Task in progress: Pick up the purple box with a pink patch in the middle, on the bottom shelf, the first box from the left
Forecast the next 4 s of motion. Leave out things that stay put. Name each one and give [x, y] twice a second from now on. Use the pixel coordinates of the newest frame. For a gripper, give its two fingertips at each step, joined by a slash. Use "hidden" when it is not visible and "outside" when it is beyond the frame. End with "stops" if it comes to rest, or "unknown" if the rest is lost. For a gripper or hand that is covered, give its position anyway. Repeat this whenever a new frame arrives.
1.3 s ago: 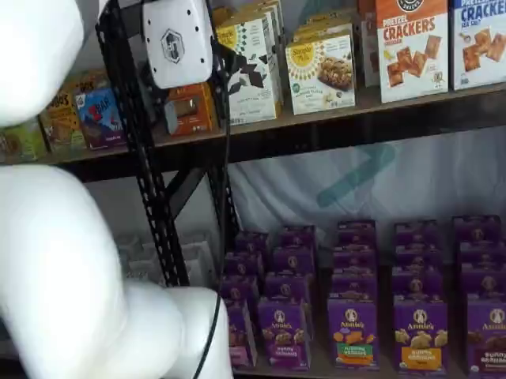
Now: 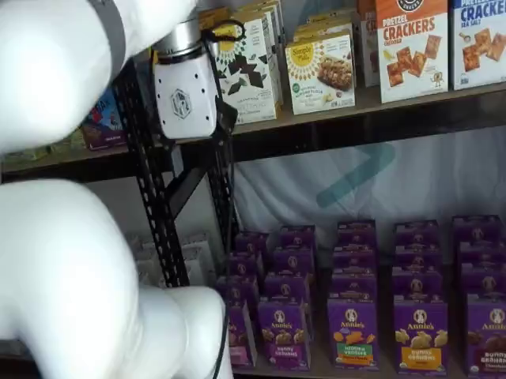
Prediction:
gripper: [180, 170]/[222, 168] [189, 203]/[228, 202] [196, 234]/[233, 234] [201, 261]/[235, 261] [198, 278]/[231, 279] [196, 292]/[227, 295] [206, 296]/[236, 296] [212, 305]/[241, 306] [214, 309]/[242, 311]

